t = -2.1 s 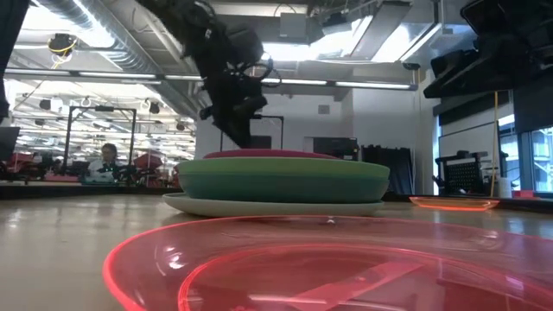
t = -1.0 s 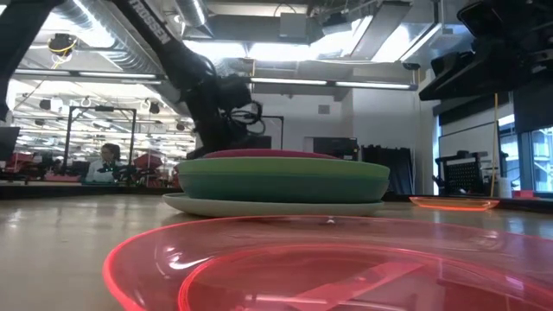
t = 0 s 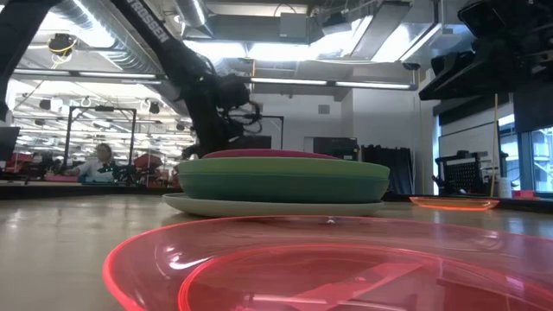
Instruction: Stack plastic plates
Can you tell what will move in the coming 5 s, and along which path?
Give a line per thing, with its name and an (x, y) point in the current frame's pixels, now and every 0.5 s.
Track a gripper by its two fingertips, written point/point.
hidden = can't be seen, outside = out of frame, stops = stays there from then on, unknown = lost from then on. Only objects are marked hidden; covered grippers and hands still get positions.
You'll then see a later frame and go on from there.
peach plastic plate: hidden hidden hidden hidden (268, 139) (281, 126) (284, 122) (277, 135) (271, 151) hidden hidden
robot's left gripper: (227, 182)/(233, 182) (224, 193)/(230, 193) (228, 194)/(229, 194) (228, 191)/(228, 191) (233, 156)/(233, 156) (256, 128)/(256, 128) (267, 120)/(267, 120) (259, 151)/(259, 151) (259, 154)/(260, 153) (264, 141)/(267, 137) (272, 108)/(271, 97)

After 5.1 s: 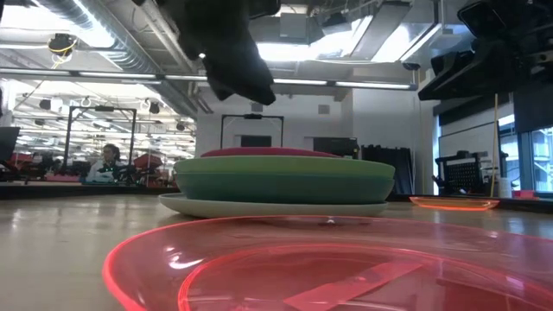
translucent pink plate: (346, 270) (346, 270) (346, 270) (346, 270) (346, 270) (346, 270) (347, 270) (349, 270) (351, 270) (351, 270) (304, 270)
white plate: (273, 206) (273, 206) (273, 206) (273, 206) (274, 206) (280, 206) (285, 205) (290, 205) (295, 205) stops
teal deep plate: (284, 188) (284, 188) (286, 188) (289, 188) (293, 188) (297, 188) (301, 188) (305, 188) stops
light green deep plate: (284, 170) (285, 171) (290, 173) (295, 174) (294, 172) (297, 173) (301, 173) (304, 174) stops
magenta plate: (271, 157) (274, 159) (280, 161) (285, 161) (277, 159) (280, 161) (284, 162) (288, 162) stops
robot's left gripper: (271, 102)/(269, 88) (246, 148)/(249, 121) (236, 192)/(247, 165) (244, 202)/(251, 182) (199, 212)/(183, 210) (209, 208)/(199, 215) (220, 211)/(218, 207) (251, 214)/(264, 192) (260, 233)/(274, 213) (270, 246)/(279, 232) (275, 239)/(276, 239)

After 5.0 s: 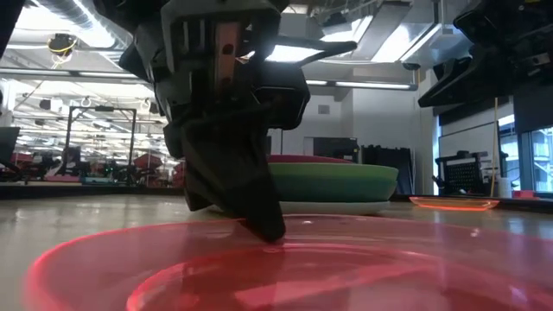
translucent pink plate: (304, 270) (380, 114) (343, 120) (306, 125) (293, 150) (289, 162) hidden hidden hidden hidden hidden
robot's left gripper: (275, 239)/(276, 239) (301, 158)/(301, 158) (297, 73)/(297, 73) (274, 101)/(275, 101) (273, 146)/(273, 146) (273, 152)/(274, 151) (278, 143)/(282, 142) (296, 116)/(299, 114) (288, 74)/(290, 66) (288, 76)/(289, 70) (285, 85)/(287, 79)
robot's right gripper: (433, 101)/(423, 102) (433, 100)/(423, 101) (424, 99)/(416, 98) (422, 98)/(414, 97) (423, 99)/(415, 98) (422, 98)/(415, 97) (412, 92)/(408, 91) (420, 122)/(419, 120) (418, 163)/(421, 159) (437, 205)/(440, 199) (437, 208)/(440, 202)

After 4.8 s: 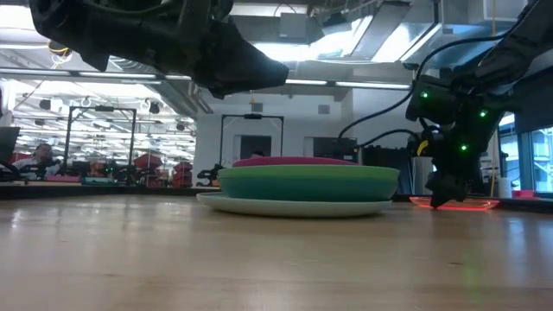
translucent orange plate: (454, 203) (450, 203) (434, 200) (390, 159) (349, 135) (315, 125) (302, 143) (303, 149) hidden hidden hidden
robot's right gripper: (435, 208)/(438, 202) (440, 212)/(441, 210) (429, 202)/(429, 202) (393, 155)/(393, 155) (362, 113)/(362, 113) (335, 106)/(335, 106) (318, 130)/(318, 130) (318, 141)/(318, 141) (323, 149)/(321, 146) (360, 113)/(353, 113) (515, 129)/(495, 143)

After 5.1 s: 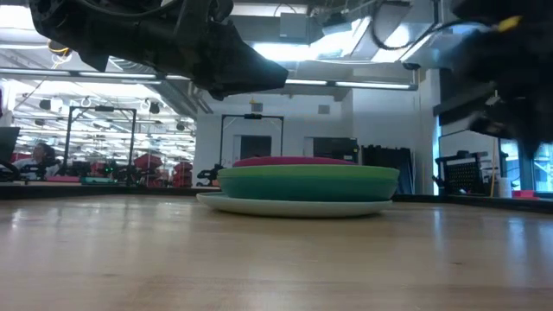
translucent green plate: hidden hidden hidden hidden hidden hidden (410, 105) (357, 112) (313, 128) (300, 147) hidden
robot's right gripper: (551, 140)/(527, 155) outside outside outside outside outside (479, 121)/(479, 121) (363, 106)/(363, 106) (328, 128)/(328, 128) (322, 151)/(322, 151) (320, 158)/(321, 158)

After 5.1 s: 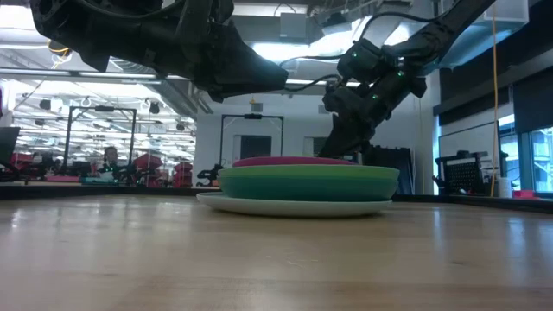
robot's left gripper: (286, 84)/(288, 78) (286, 84)/(288, 77) (260, 59)/(262, 54) (238, 69)/(238, 68) (197, 85)/(197, 85) (169, 82)/(169, 82) (160, 78)/(160, 78) (151, 78)/(151, 78) stops
robot's right gripper: (320, 158)/(321, 159) (328, 118)/(329, 122) (354, 81)/(353, 85) (369, 88)/(369, 92) (389, 88)/(389, 89) (400, 93)/(400, 93) (406, 109)/(406, 109) (412, 115)/(412, 115) (419, 124)/(419, 124) (430, 117)/(430, 117) (438, 90)/(438, 90)

